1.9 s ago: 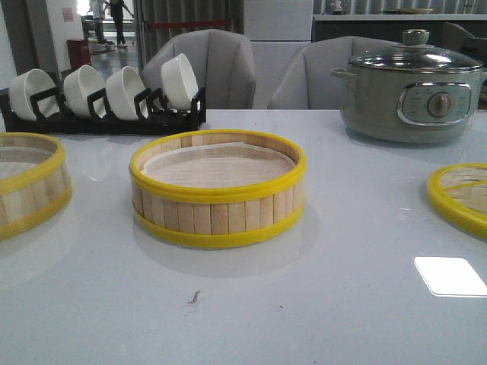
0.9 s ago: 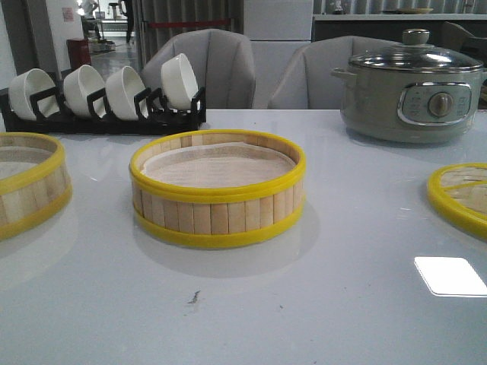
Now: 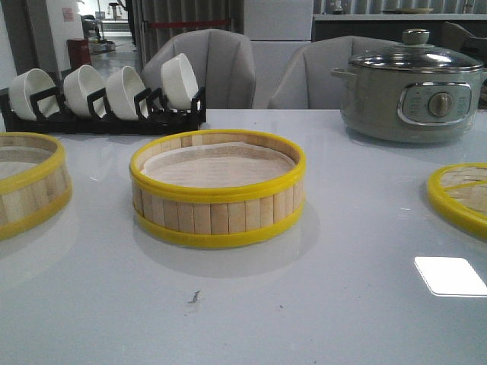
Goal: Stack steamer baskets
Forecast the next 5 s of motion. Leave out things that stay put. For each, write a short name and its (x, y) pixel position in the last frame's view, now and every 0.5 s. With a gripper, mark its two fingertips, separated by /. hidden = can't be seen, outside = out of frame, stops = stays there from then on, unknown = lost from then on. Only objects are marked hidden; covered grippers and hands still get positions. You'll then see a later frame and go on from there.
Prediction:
bamboo steamer basket with yellow rims: (29, 185) (29, 185) (29, 185) (29, 185) (29, 178) (71, 144) (142, 119) (205, 121) (205, 140) (207, 144) (208, 143)
robot's left gripper: outside outside outside/(9, 143) (2, 178)/(37, 181) (17, 195)/(29, 196) (86, 130)/(97, 131) (213, 117)/(223, 120) (257, 116)/(268, 118) (256, 141)/(266, 144) (259, 152)/(269, 155) (260, 150)/(271, 154)

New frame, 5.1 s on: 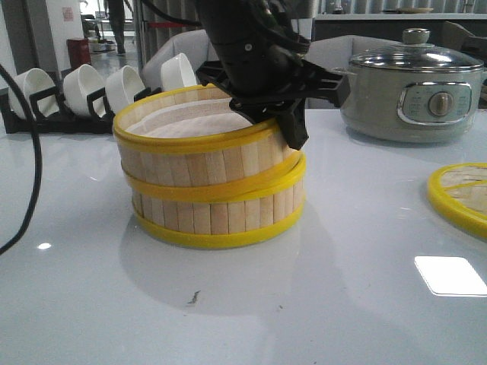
robot's left gripper: (260, 150)/(271, 153) (263, 148)/(273, 151) (265, 149)/(275, 152) (265, 149)/(276, 152) (270, 141)/(290, 146) (270, 136)/(294, 142) (263, 84)/(283, 89) outside outside outside outside

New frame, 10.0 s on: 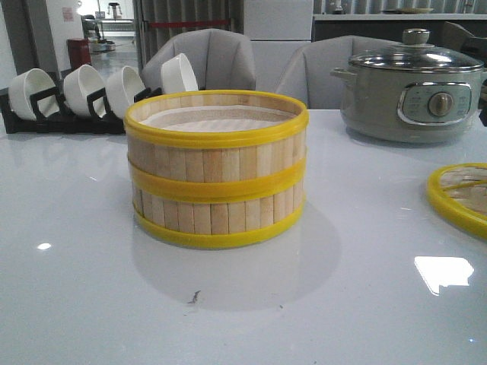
woven steamer lid with yellow rim: (463, 198) (450, 177) (418, 113) (370, 58) (231, 70) (218, 107) stops
robot's right gripper: outside outside outside outside (248, 6)/(264, 9) (233, 42)/(248, 44) (229, 39)/(245, 41) (230, 42)/(245, 44) (223, 40)/(251, 44) outside outside

